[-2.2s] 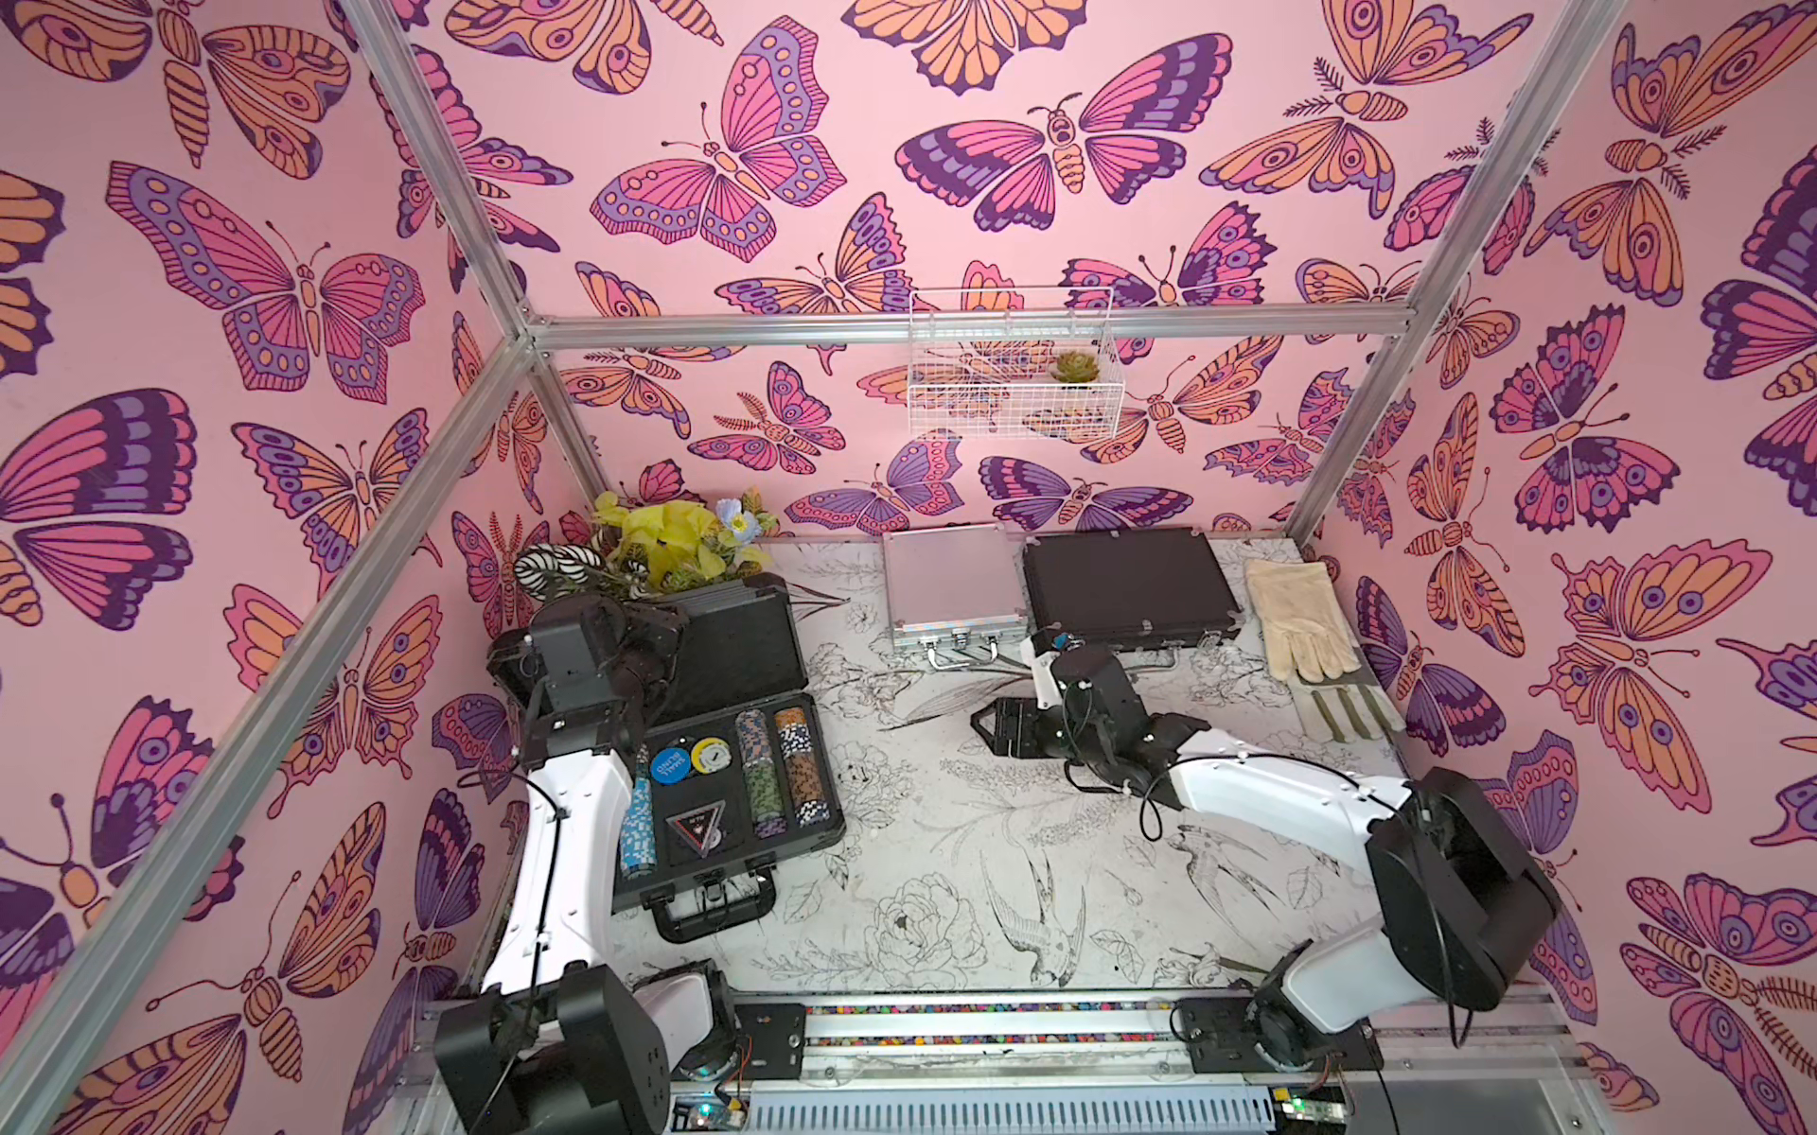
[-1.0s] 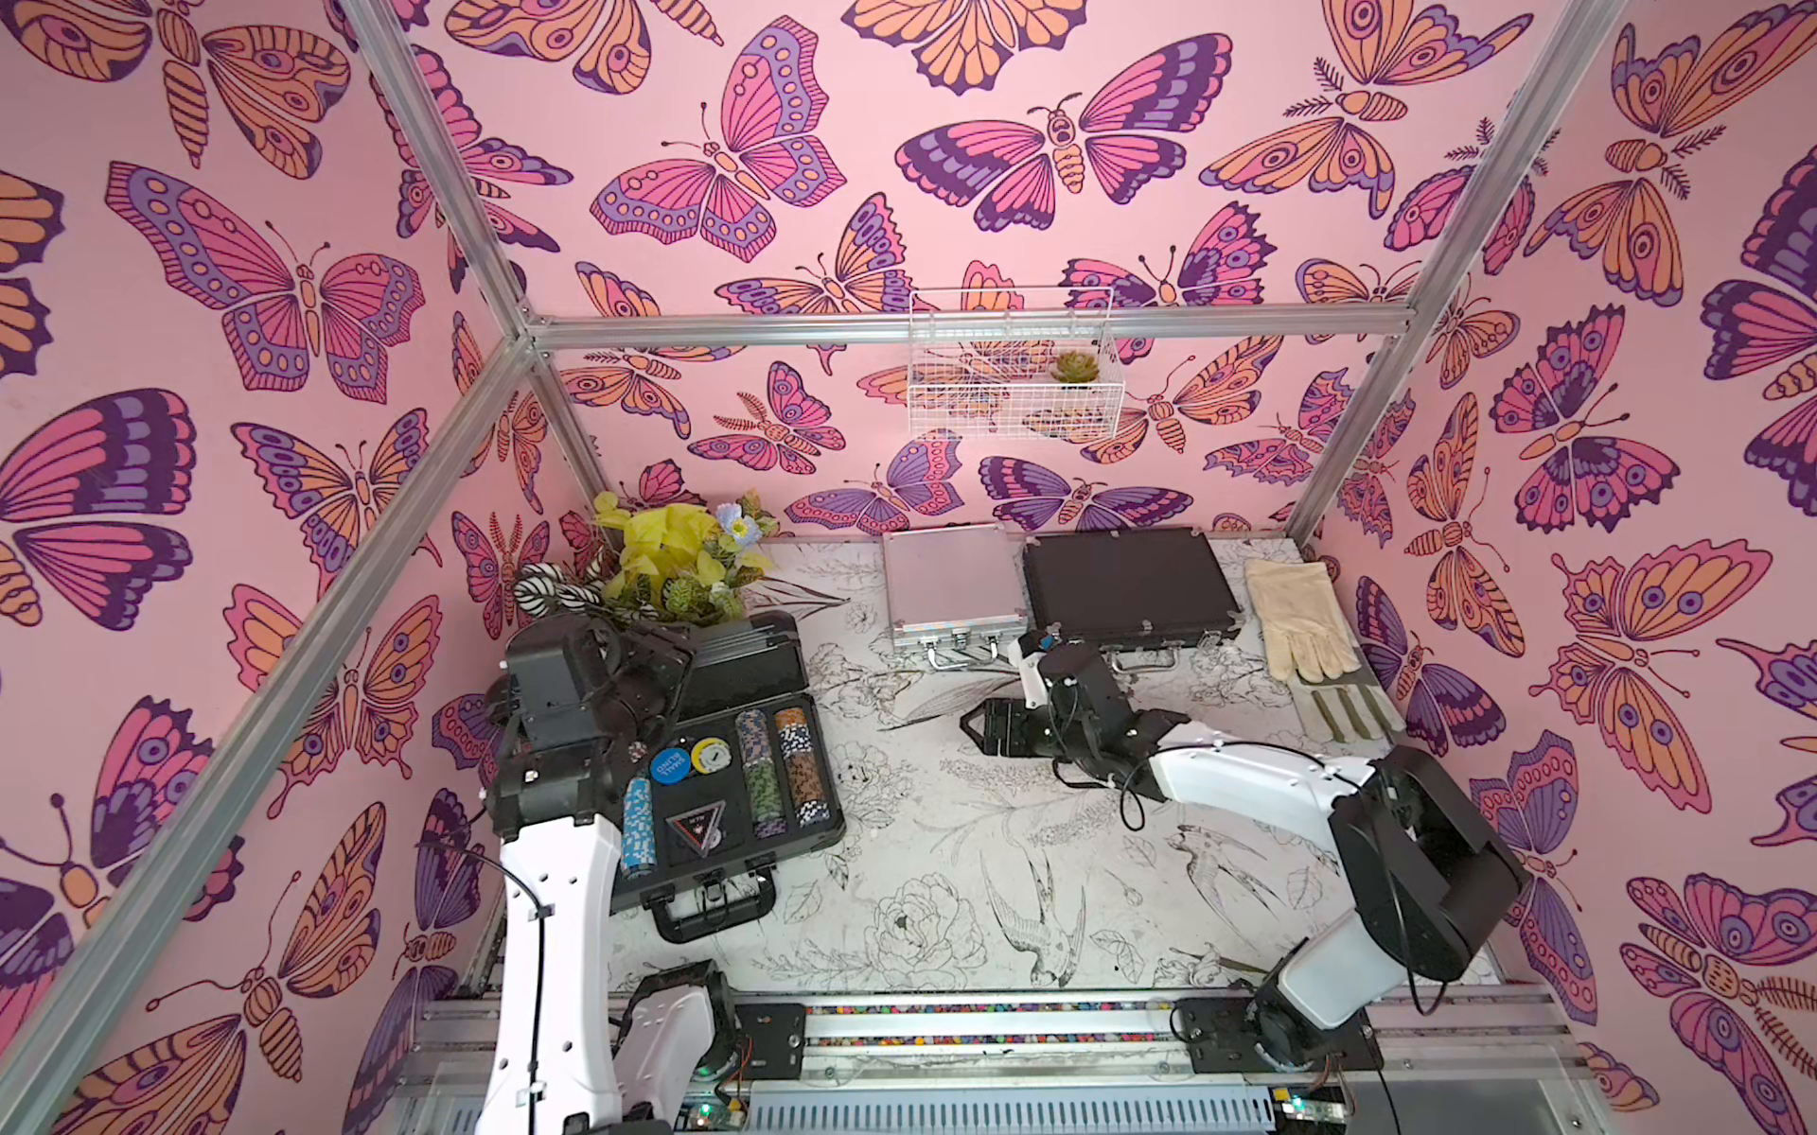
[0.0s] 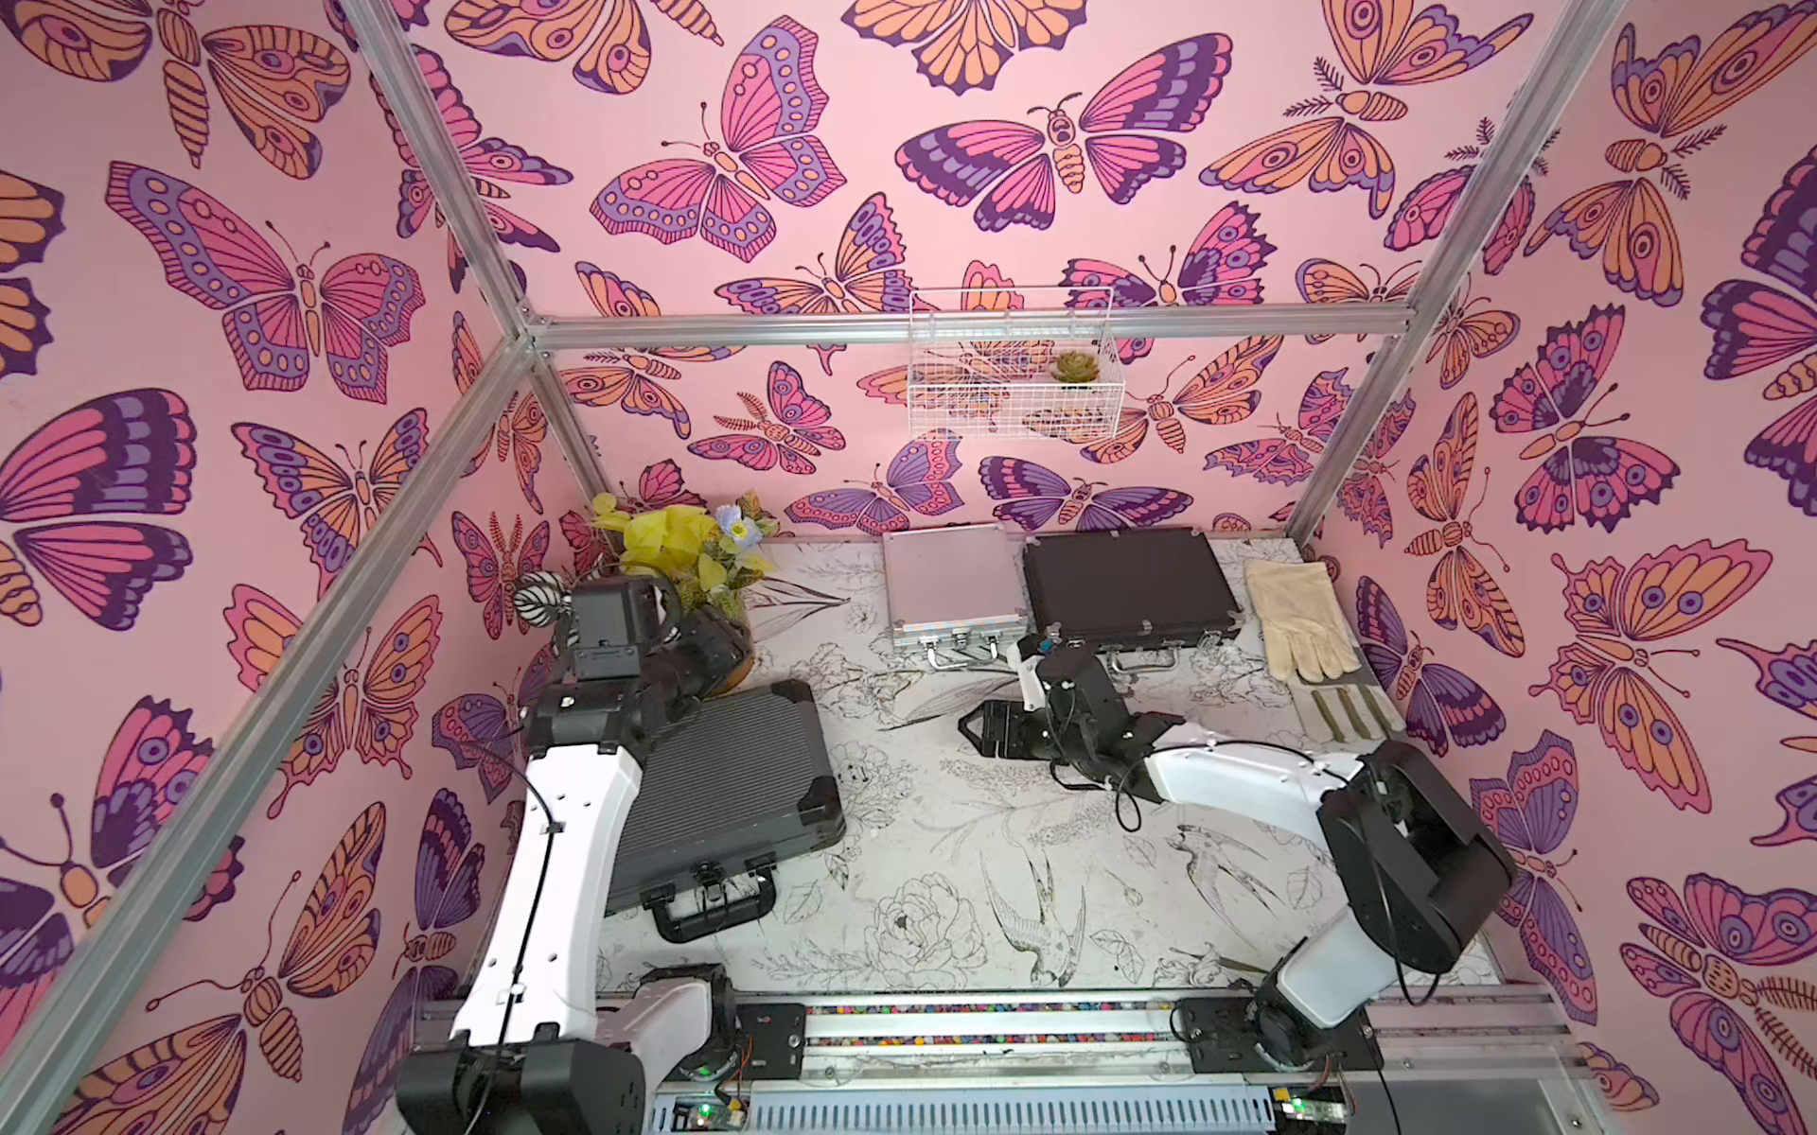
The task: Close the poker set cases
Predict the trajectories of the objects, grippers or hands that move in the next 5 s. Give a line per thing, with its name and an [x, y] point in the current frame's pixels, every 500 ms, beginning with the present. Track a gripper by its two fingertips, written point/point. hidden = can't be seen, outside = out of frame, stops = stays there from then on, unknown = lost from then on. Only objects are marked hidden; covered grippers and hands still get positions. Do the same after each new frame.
robot's left gripper: [714, 663]/[746, 629] [751, 734]/[791, 710] [727, 762]/[772, 733] [728, 739]/[771, 708] [719, 731]/[766, 699] [707, 725]/[756, 694] [696, 726]/[746, 694] [694, 732]/[745, 700] [696, 757]/[748, 725] [700, 767]/[751, 736] [702, 771]/[752, 740]
robot's right gripper: [959, 725]/[999, 728] [947, 737]/[984, 739] [869, 813]/[897, 801] [827, 900]/[854, 874] [794, 897]/[822, 875] [751, 892]/[781, 873] [748, 884]/[766, 872] [757, 887]/[767, 880] [812, 862]/[821, 858] [828, 854]/[853, 844] [794, 869]/[823, 855]

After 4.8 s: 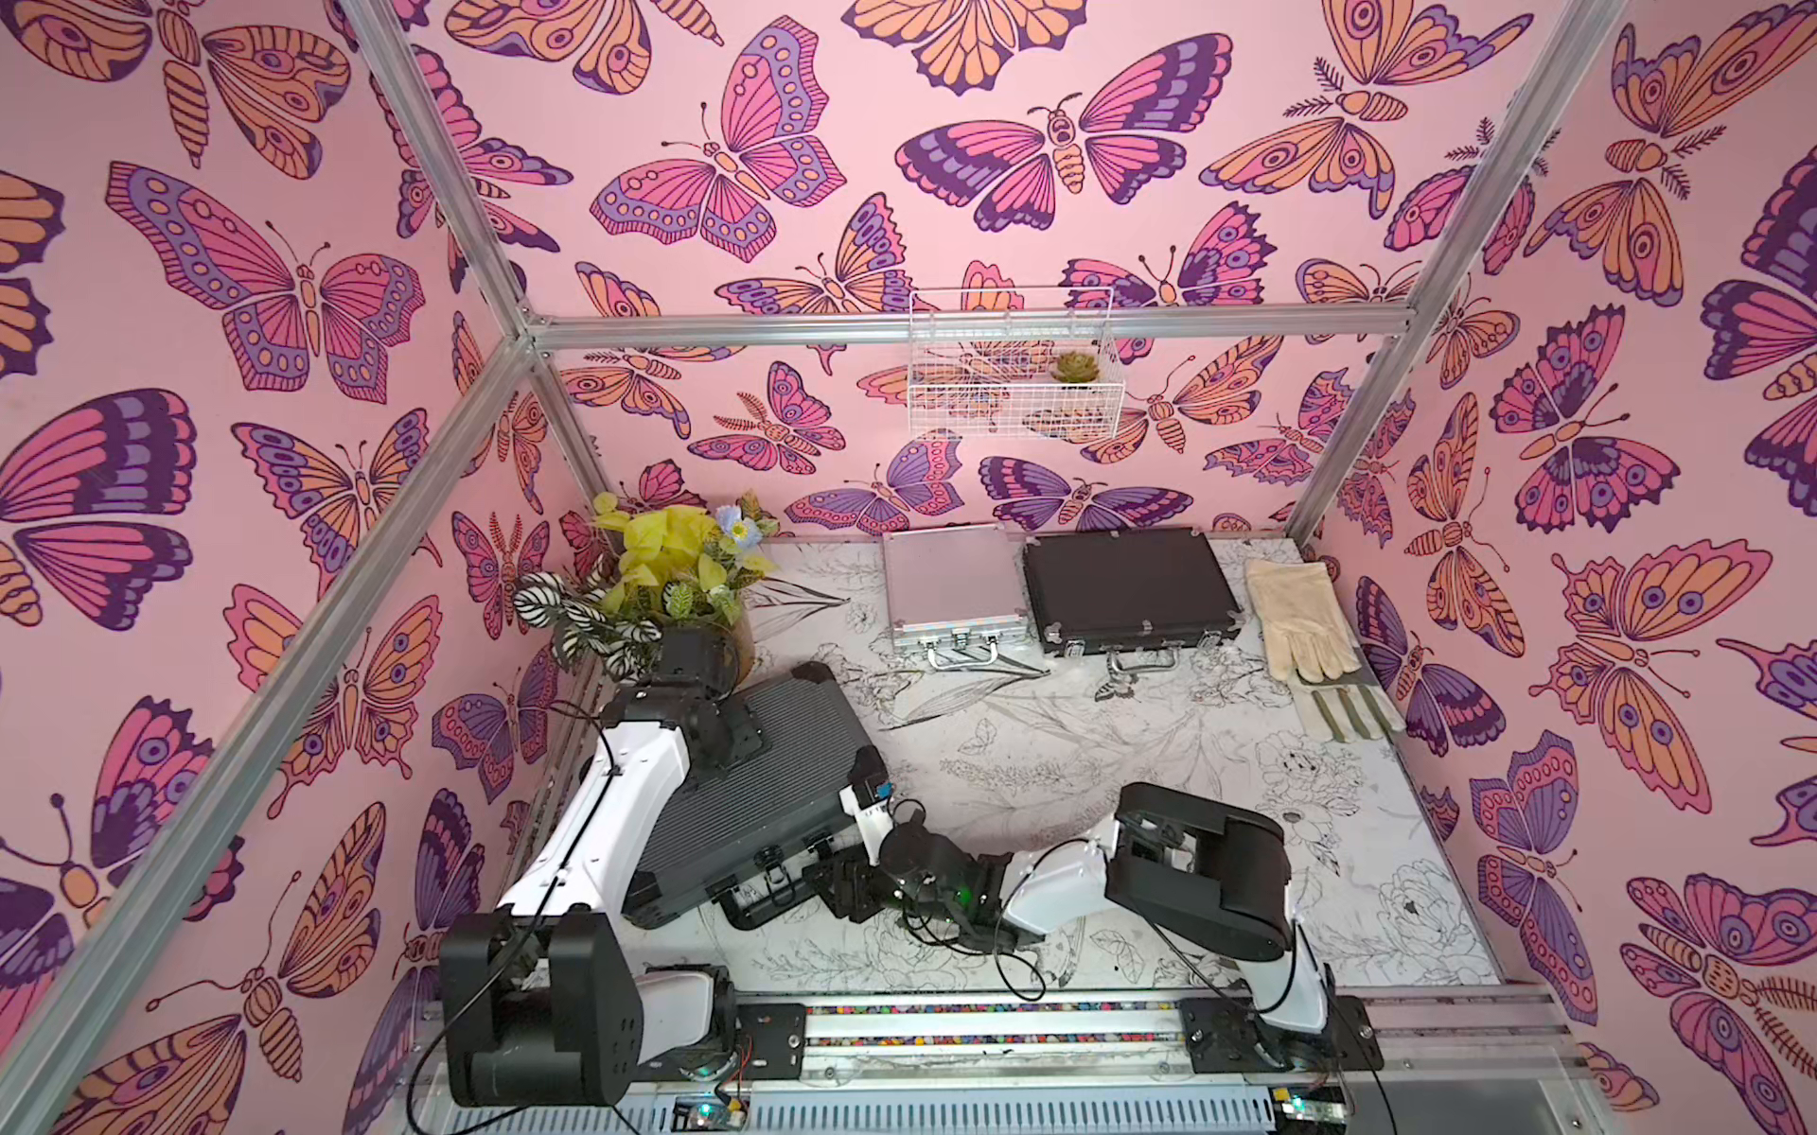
robot's left gripper: [702, 771]/[753, 741] [702, 774]/[752, 743] [724, 764]/[774, 737] [678, 768]/[733, 730] [579, 847]/[626, 784] [601, 868]/[630, 804] [598, 849]/[626, 789] [598, 834]/[629, 780] [606, 818]/[641, 767] [616, 801]/[652, 755] [616, 796]/[654, 751]
robot's right gripper: [803, 874]/[832, 859] [803, 859]/[820, 852] [858, 856]/[873, 852] [880, 800]/[914, 790] [875, 766]/[915, 751] [866, 733]/[906, 721] [823, 709]/[857, 703] [827, 723]/[855, 726] [842, 727]/[867, 733] [850, 725]/[875, 732] [856, 741]/[882, 748]

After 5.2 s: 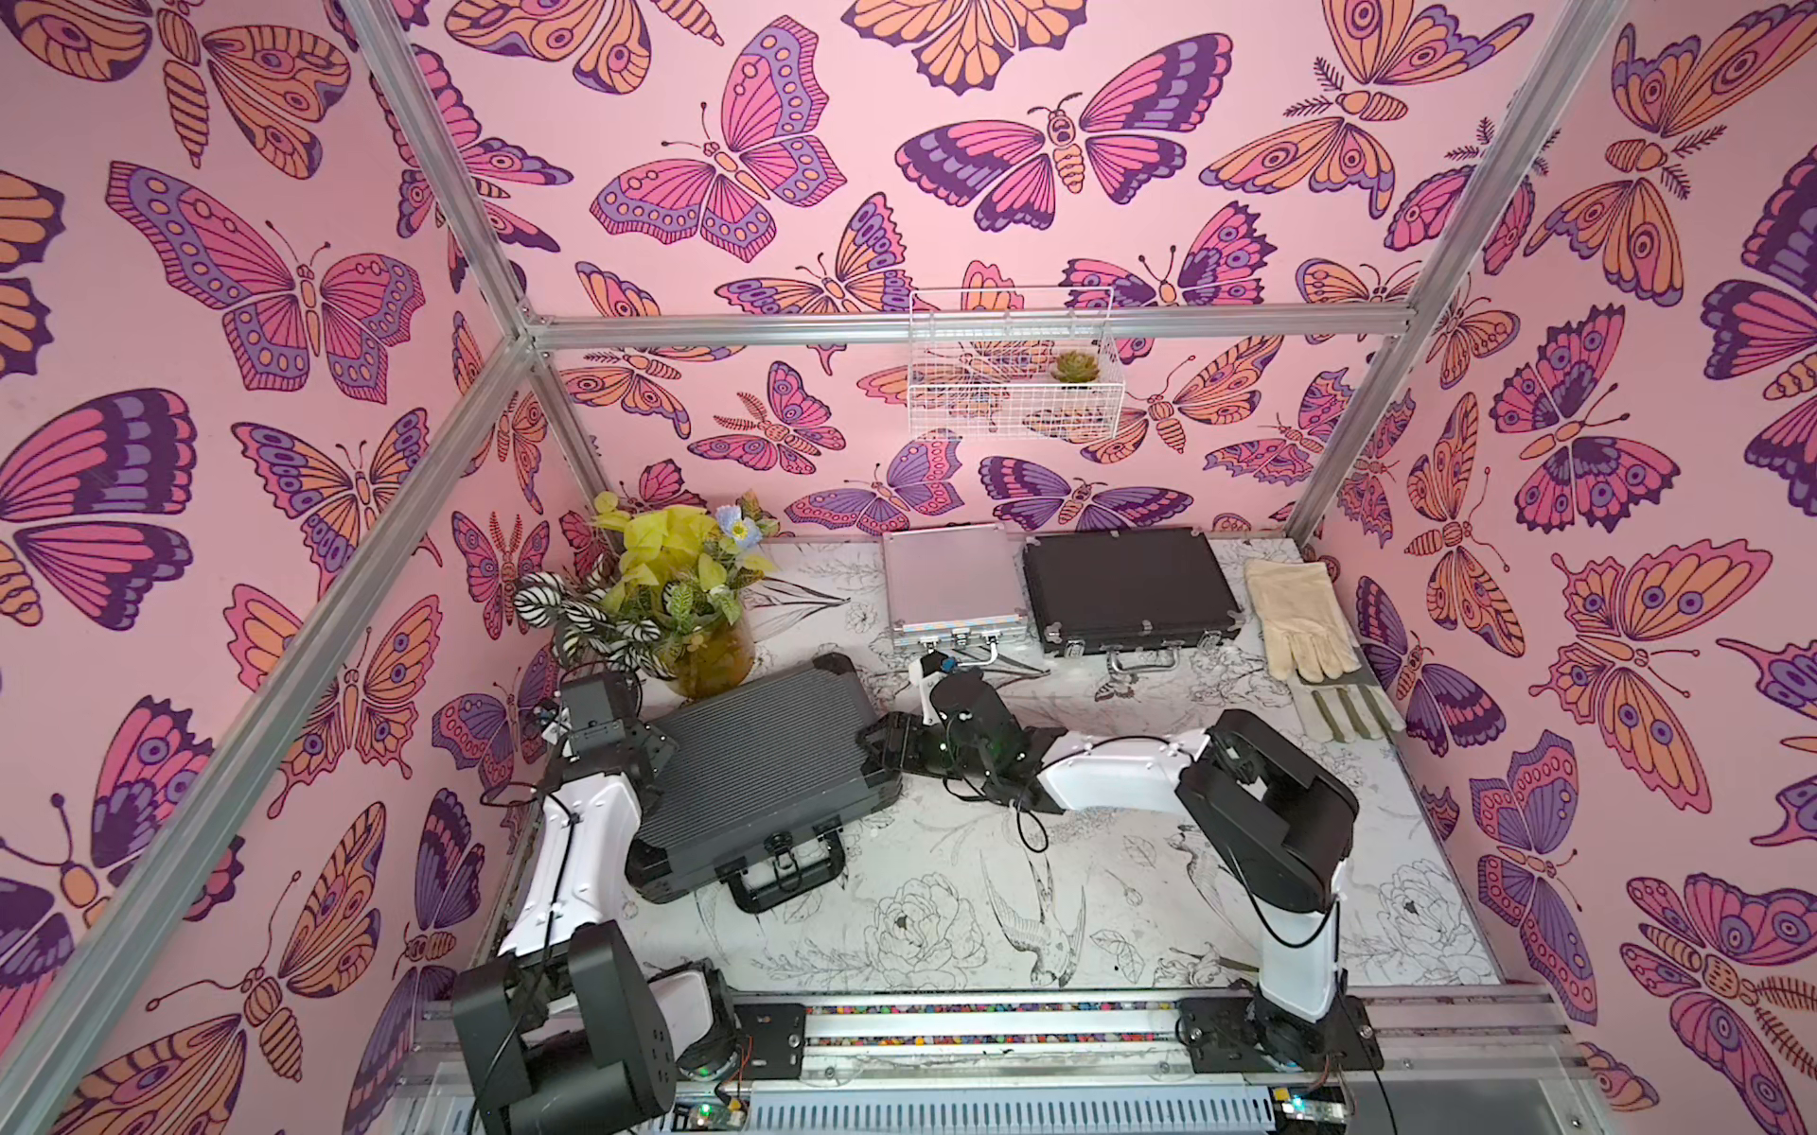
robot's left gripper: [616, 793]/[653, 747] [617, 780]/[655, 736] [616, 776]/[653, 732] [617, 772]/[651, 728] [615, 774]/[654, 729] [659, 775]/[701, 731] [727, 780]/[764, 748] [725, 757]/[758, 724] stops
robot's right gripper: [854, 741]/[883, 748] [847, 722]/[873, 726] [842, 714]/[867, 720] [839, 711]/[865, 718] [850, 730]/[879, 733] [839, 807]/[869, 794] [793, 888]/[822, 869] [789, 901]/[819, 887] [771, 906]/[802, 898] [749, 887]/[779, 883] [742, 883]/[773, 879]

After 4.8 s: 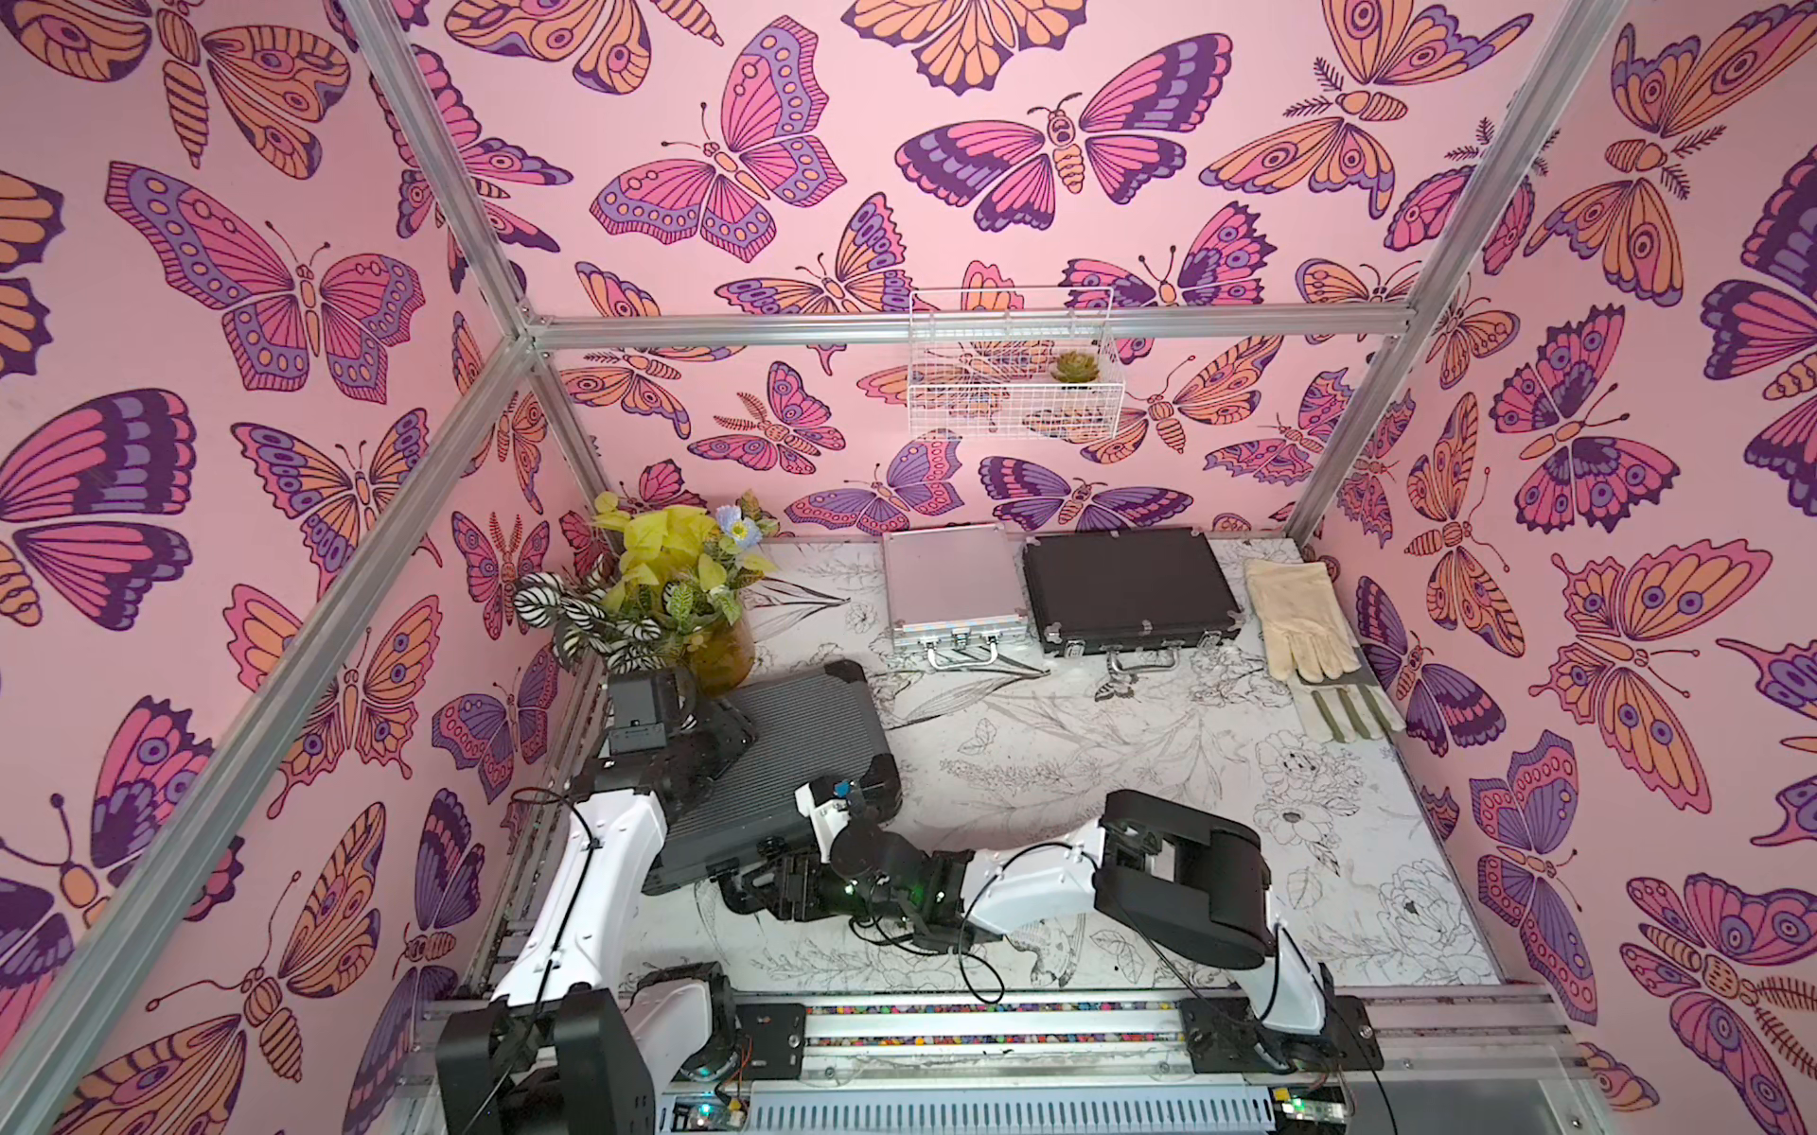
robot's right gripper: [742, 883]/[773, 879] [742, 867]/[772, 863] [739, 868]/[768, 862] [731, 853]/[761, 844] [730, 835]/[759, 826] [744, 879]/[770, 865] [772, 880]/[796, 866] [758, 866]/[779, 855] [763, 859]/[786, 851] [784, 856]/[796, 851] [762, 866]/[772, 858]

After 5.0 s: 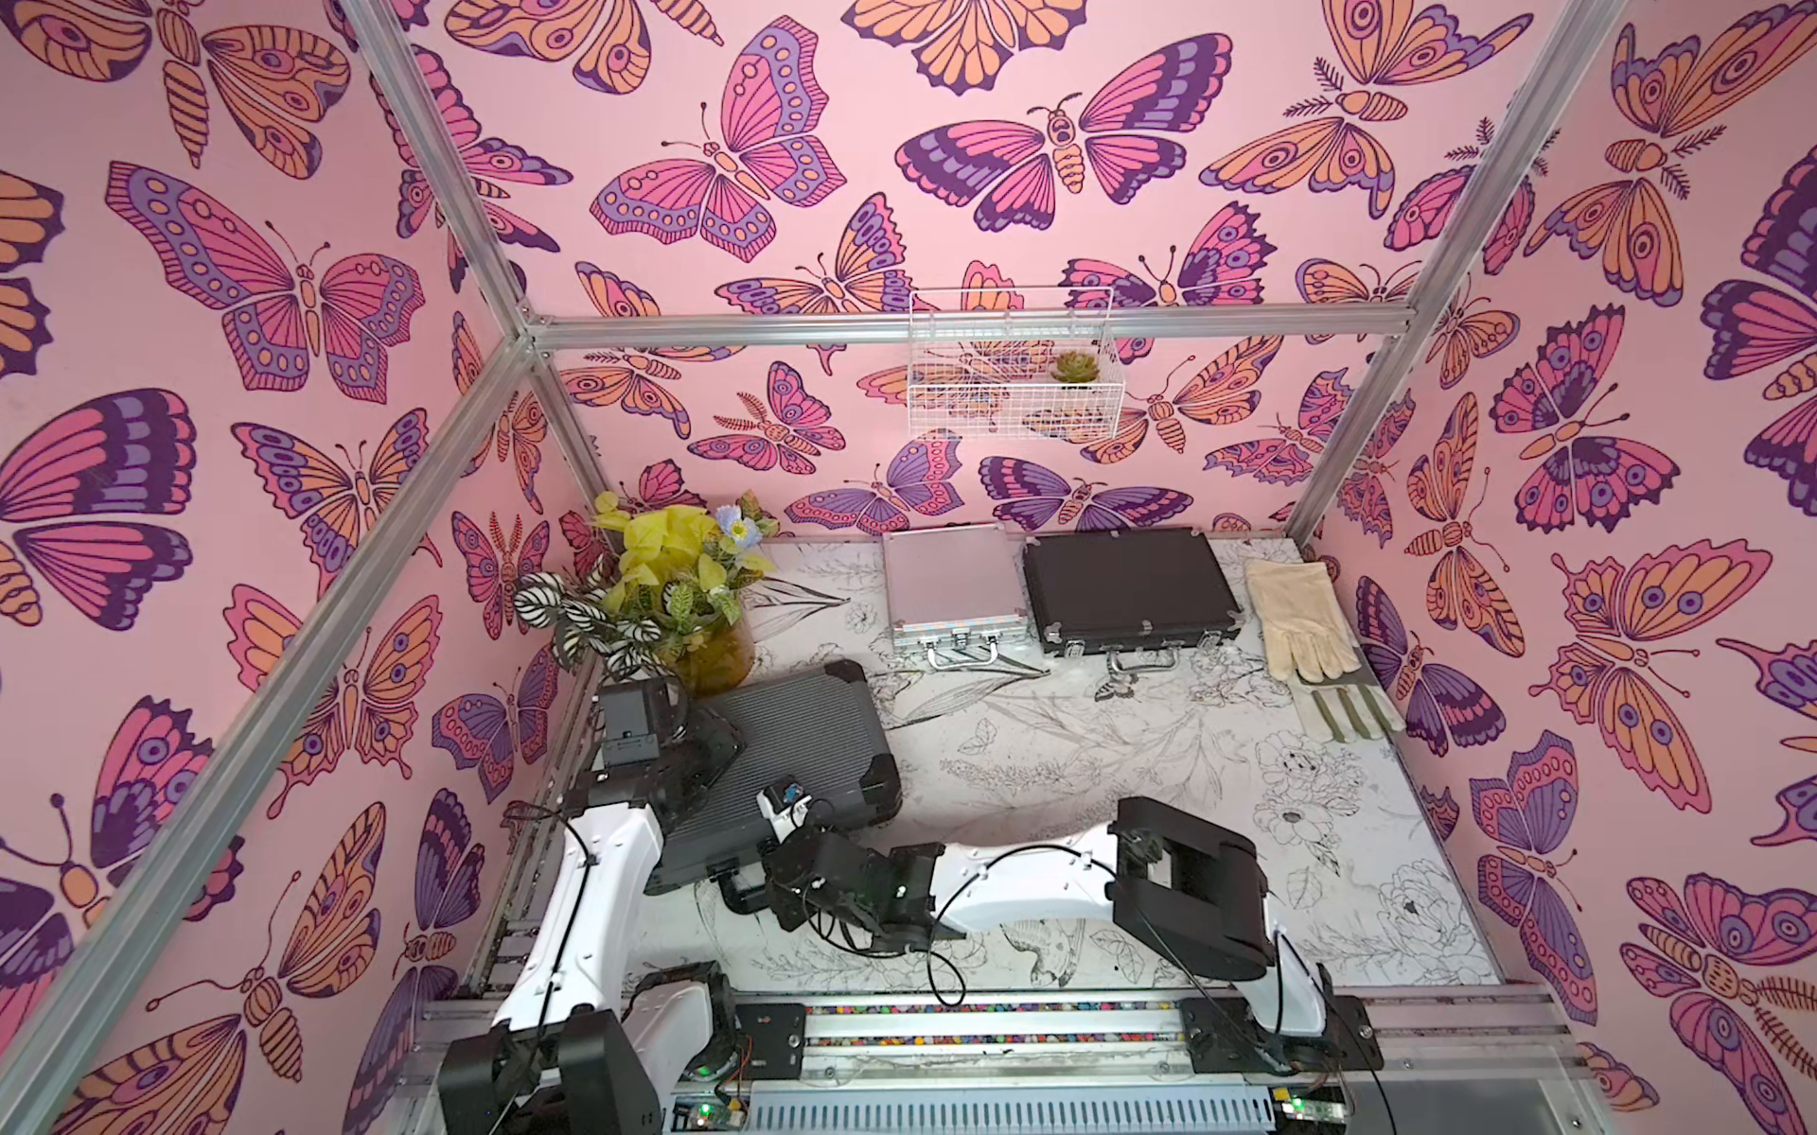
dark grey poker case: [752, 775] [752, 775] [752, 775] [752, 775] [752, 775] [752, 775] [752, 775] [789, 749] stops
robot's left gripper: [710, 764]/[737, 732] [707, 769]/[734, 737] [706, 771]/[733, 738] [704, 775]/[732, 743] [706, 778]/[737, 746] [706, 779]/[738, 747] [711, 779]/[744, 748] [749, 768]/[783, 741] stops
robot's right gripper: [762, 865]/[772, 858] [769, 874]/[780, 867] [781, 864]/[784, 863] [782, 865]/[786, 863] [815, 837]/[829, 831] [811, 857]/[841, 846] [816, 854]/[836, 849] [876, 807]/[898, 807] [898, 799]/[920, 798] [852, 817]/[855, 817] [840, 819]/[843, 821]

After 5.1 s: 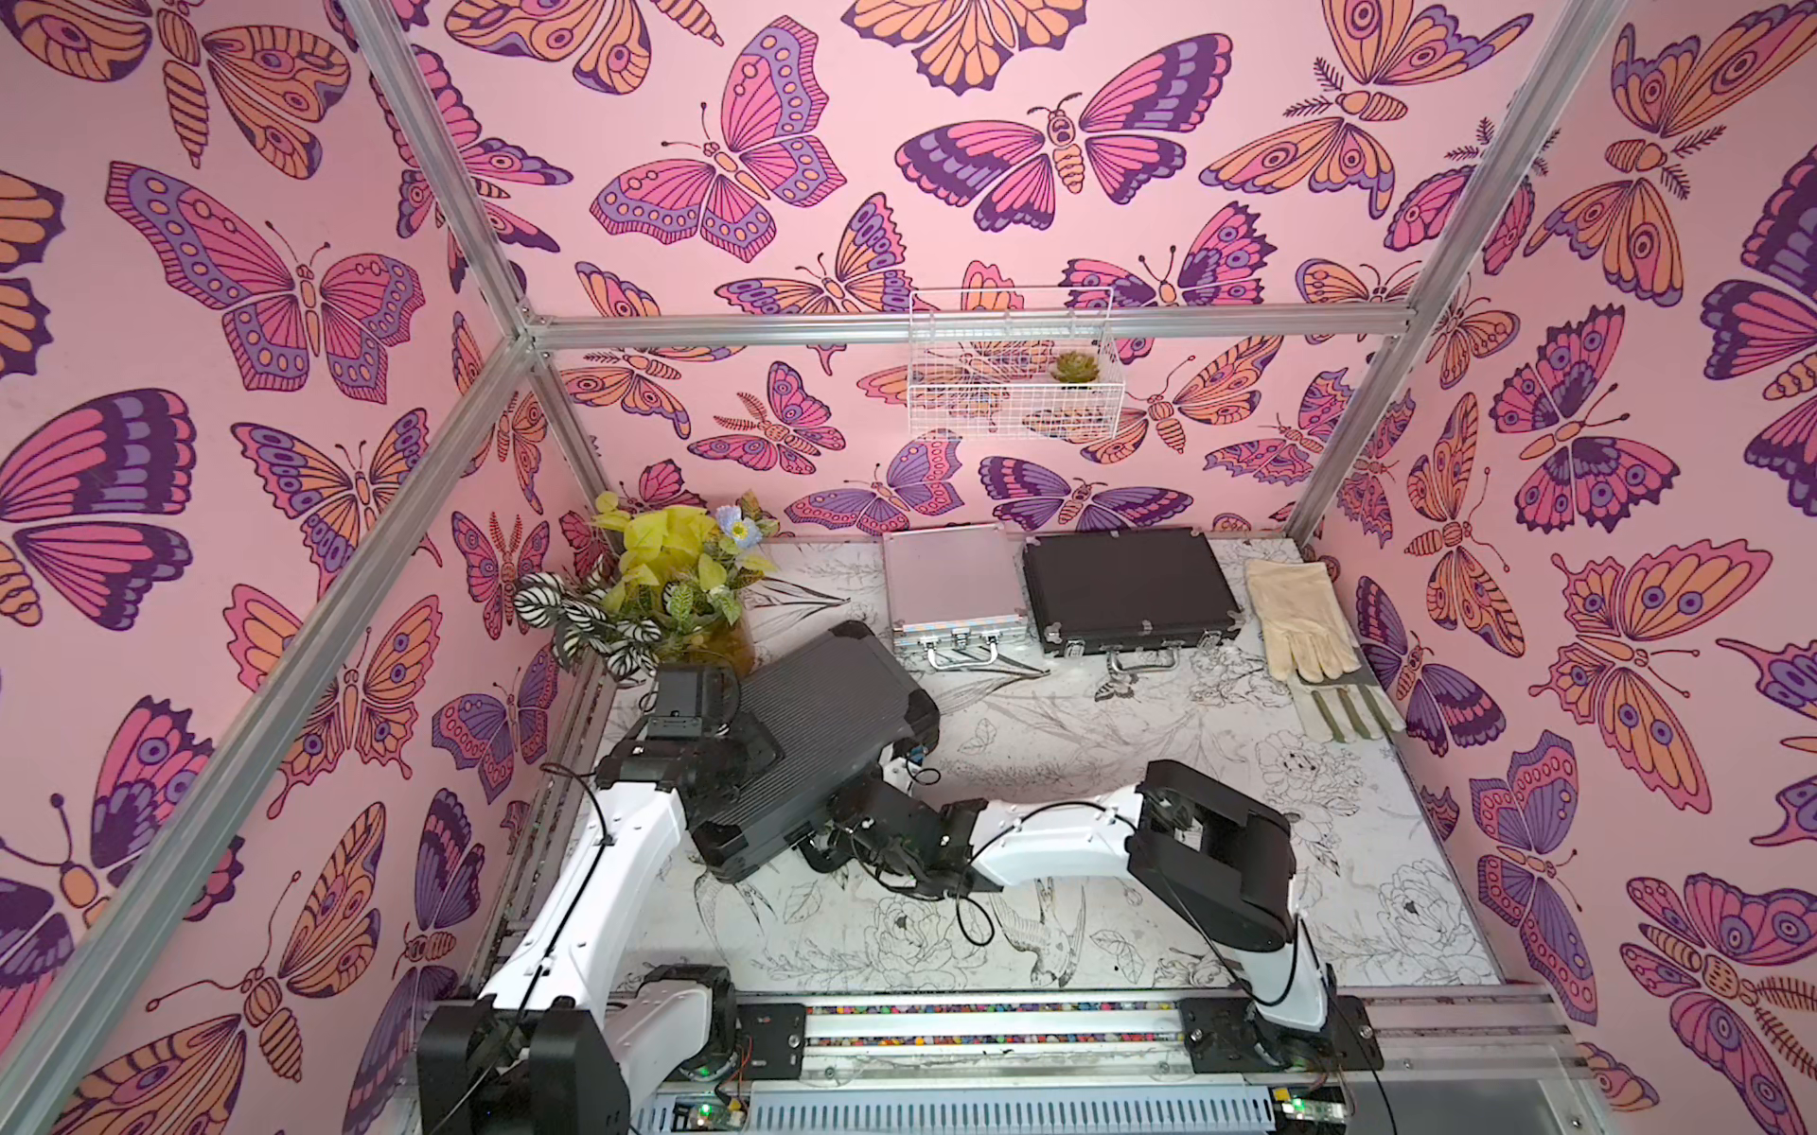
robot's right gripper: [839, 820]/[843, 822] [851, 816]/[855, 818] [854, 807]/[859, 809] [854, 813]/[859, 815] [876, 817]/[881, 820] [841, 813]/[846, 815] [844, 819]/[849, 821] [838, 824]/[843, 826] [834, 814]/[838, 817] stops

